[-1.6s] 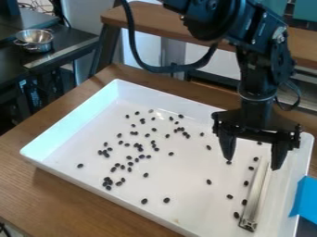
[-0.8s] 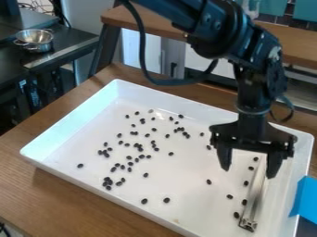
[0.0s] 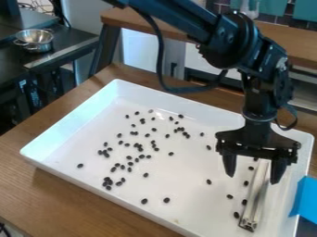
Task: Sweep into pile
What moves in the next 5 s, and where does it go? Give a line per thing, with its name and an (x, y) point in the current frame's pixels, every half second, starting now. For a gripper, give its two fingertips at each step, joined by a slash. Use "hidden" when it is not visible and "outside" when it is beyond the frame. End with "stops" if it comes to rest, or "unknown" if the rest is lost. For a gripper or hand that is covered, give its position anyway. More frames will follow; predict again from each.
silver metal bar: (257, 193) (253, 194) (241, 191) (214, 184) (174, 172) (131, 159) (92, 136) (99, 122) (176, 130) (239, 154) (260, 168)
black beans: (151, 155) (151, 155) (150, 155) (148, 154) (143, 152) (136, 150) (130, 148) stops
black robot gripper: (231, 177)/(274, 184) (237, 186)/(267, 192) (231, 189)/(253, 193) (205, 182)/(226, 186) (166, 169)/(185, 174) (124, 155)/(141, 161) (86, 131)/(104, 137) (91, 116)/(109, 121) (170, 126)/(189, 130) (230, 154)/(251, 158) (251, 167)/(272, 171)

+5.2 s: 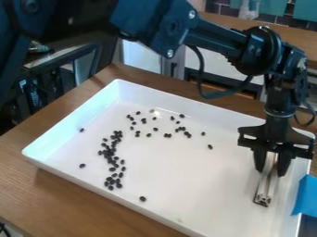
silver metal bar: (268, 173) (262, 168) (223, 151) (184, 137) (140, 132) (118, 133) (141, 137) (208, 162) (258, 197) (257, 215) (247, 211)
black beans: (131, 147) (133, 146) (132, 146) (129, 145) (122, 143) (114, 142) (109, 143) stops
black robot gripper: (260, 172)/(281, 176) (253, 166)/(274, 170) (215, 150)/(234, 153) (176, 136)/(193, 138) (132, 130)/(149, 132) (110, 131)/(127, 132) (133, 136)/(151, 135) (200, 166)/(221, 163) (246, 197)/(270, 196) (246, 213)/(270, 213) (236, 209)/(260, 210)

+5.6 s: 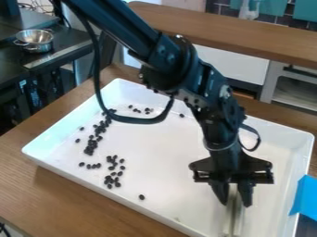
silver metal bar: (235, 207) (195, 189) (156, 173) (119, 161) (118, 152) (127, 145) (135, 137) (199, 153) (238, 182) (254, 201) (257, 212)
black beans: (109, 143) (109, 143) (108, 143) (106, 142) (99, 140) (91, 138) (83, 137) stops
black robot gripper: (224, 204)/(248, 206) (186, 185)/(207, 188) (148, 169)/(167, 173) (111, 159)/(129, 162) (110, 151)/(128, 153) (119, 144)/(137, 145) (127, 137)/(146, 137) (190, 157)/(211, 156) (227, 184)/(251, 184) (243, 201)/(268, 202) (245, 212)/(270, 213)

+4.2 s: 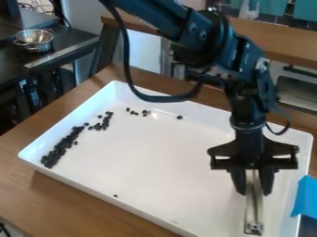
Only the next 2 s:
silver metal bar: (253, 193) (255, 205) (258, 217) (218, 210) (179, 195)
black robot gripper: (242, 195)/(266, 195) (244, 206)/(268, 206) (246, 216)/(270, 217) (208, 208)/(231, 210) (169, 192)/(190, 196)

